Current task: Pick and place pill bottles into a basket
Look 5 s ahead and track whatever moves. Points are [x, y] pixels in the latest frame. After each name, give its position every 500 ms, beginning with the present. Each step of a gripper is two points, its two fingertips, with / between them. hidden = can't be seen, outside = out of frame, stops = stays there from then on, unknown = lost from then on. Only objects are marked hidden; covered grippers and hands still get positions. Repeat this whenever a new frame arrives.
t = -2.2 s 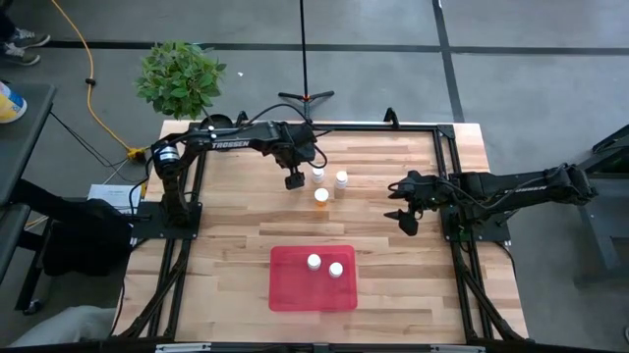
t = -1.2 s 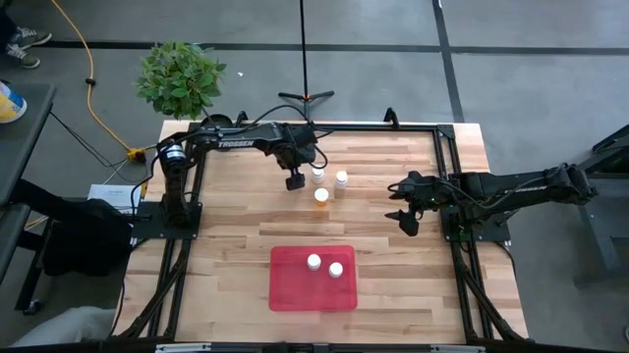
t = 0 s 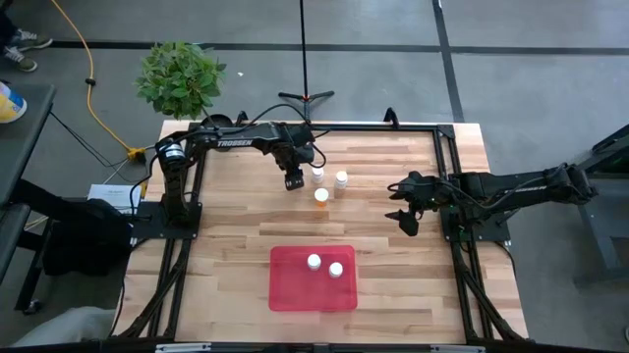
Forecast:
white pill bottle: hidden hidden hidden hidden hidden [292, 152] [286, 167] [289, 209] [297, 256] [307, 275] [320, 276]
robot's left gripper: [297, 170]/[299, 180] [298, 172]/[299, 181] [298, 169]/[300, 179] [300, 163]/[302, 173] [298, 148]/[300, 159] [290, 142]/[292, 154] [285, 160]/[284, 174] [286, 198]/[282, 213] [297, 247]/[291, 262] [311, 281]/[303, 295] [324, 270]/[317, 282]

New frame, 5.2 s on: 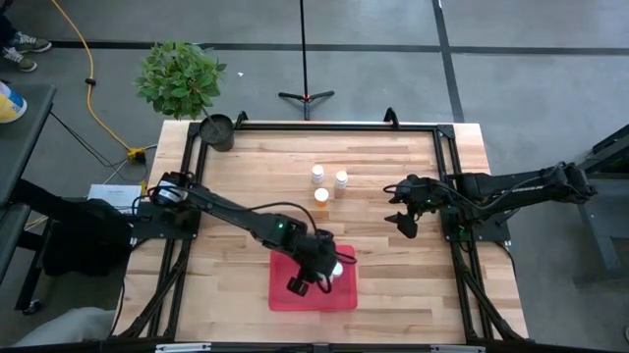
white pill bottle: [325, 277] [328, 281] [333, 288] stops
robot's left gripper: [327, 267]/[321, 280] [330, 273]/[324, 286] [334, 280]/[329, 292] [339, 281]/[333, 293] [336, 281]/[331, 294] [339, 279]/[332, 296] [340, 278]/[334, 297] [343, 264]/[335, 284] [347, 228]/[343, 249] [331, 173]/[334, 193] [319, 169]/[322, 185]

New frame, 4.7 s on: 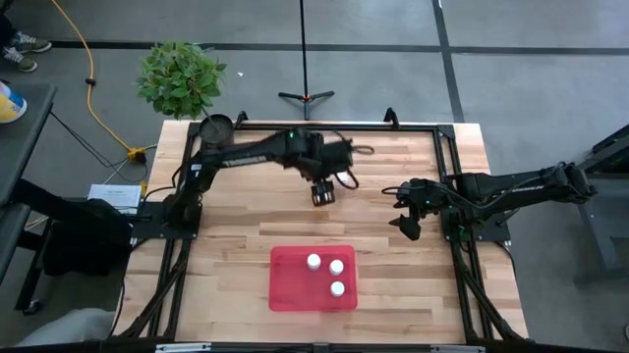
robot's left gripper: [323, 168]/[327, 186] [320, 169]/[322, 185] [317, 171]/[319, 186] [316, 174]/[318, 189] [319, 171]/[321, 187] [320, 174]/[322, 195] [320, 181]/[319, 202] [322, 178]/[322, 200] [323, 181]/[323, 202] [323, 182]/[324, 203] [316, 184]/[317, 204]

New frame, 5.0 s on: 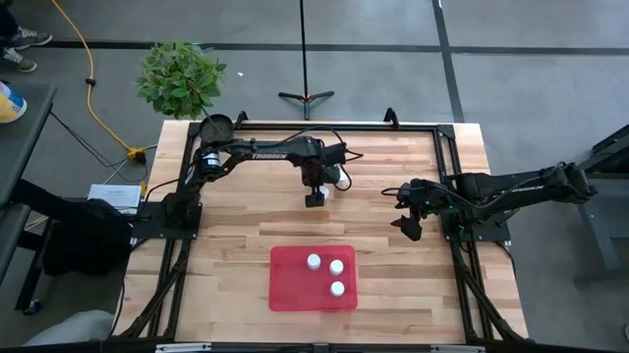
orange pill bottle with white cap: [322, 195] [323, 195] hidden hidden hidden hidden [327, 209] [321, 241] [316, 270] hidden hidden
robot's left gripper: [316, 184]/[317, 204] [320, 186]/[321, 205] [322, 187]/[323, 203] [323, 189]/[323, 200] [322, 188]/[322, 200] [324, 181]/[325, 193] [327, 193]/[326, 206] [324, 231]/[319, 247] [319, 270]/[310, 287] [316, 281]/[307, 296] [318, 271]/[312, 286]

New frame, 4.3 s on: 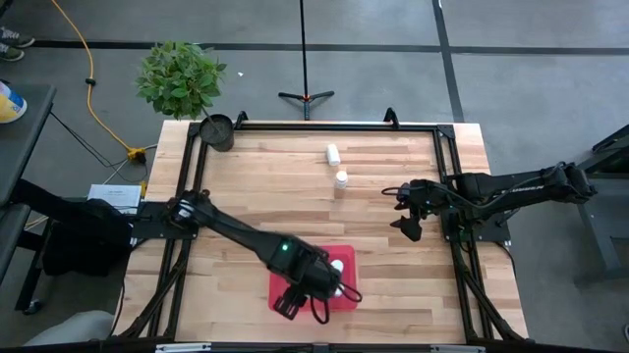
robot's left gripper: [314, 282]/[305, 298] [318, 274]/[311, 289] [317, 268]/[311, 283] [319, 269]/[314, 283] [320, 266]/[312, 287] [323, 266]/[315, 288] [333, 256]/[324, 280] [322, 184]/[325, 211] [311, 131]/[328, 146] [314, 126]/[330, 135] [312, 134]/[325, 146]
robot's right gripper: [390, 224]/[394, 209] [389, 224]/[393, 209] [389, 224]/[393, 209] [389, 224]/[393, 209] [389, 224]/[393, 209] [389, 224]/[393, 209] [389, 224]/[393, 209] [389, 224]/[393, 210] [389, 222]/[393, 207] [388, 218]/[392, 203] [377, 194]/[383, 177]

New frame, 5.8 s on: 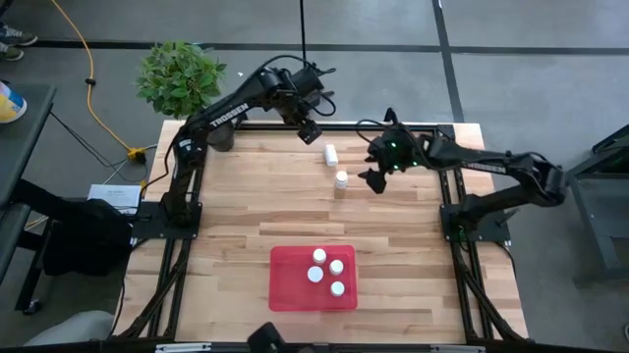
robot's left gripper: [298, 119]/[311, 134] [289, 120]/[300, 135] [281, 123]/[290, 137] [285, 129]/[293, 144] [285, 130]/[292, 145] [284, 131]/[291, 147] [283, 132]/[290, 147] stops
robot's right gripper: [358, 175]/[364, 161] [355, 173]/[359, 158] [350, 169]/[353, 154] [347, 168]/[349, 153] [346, 174]/[347, 159] [343, 184]/[343, 169] [340, 183]/[340, 168] [341, 187]/[340, 173] stops

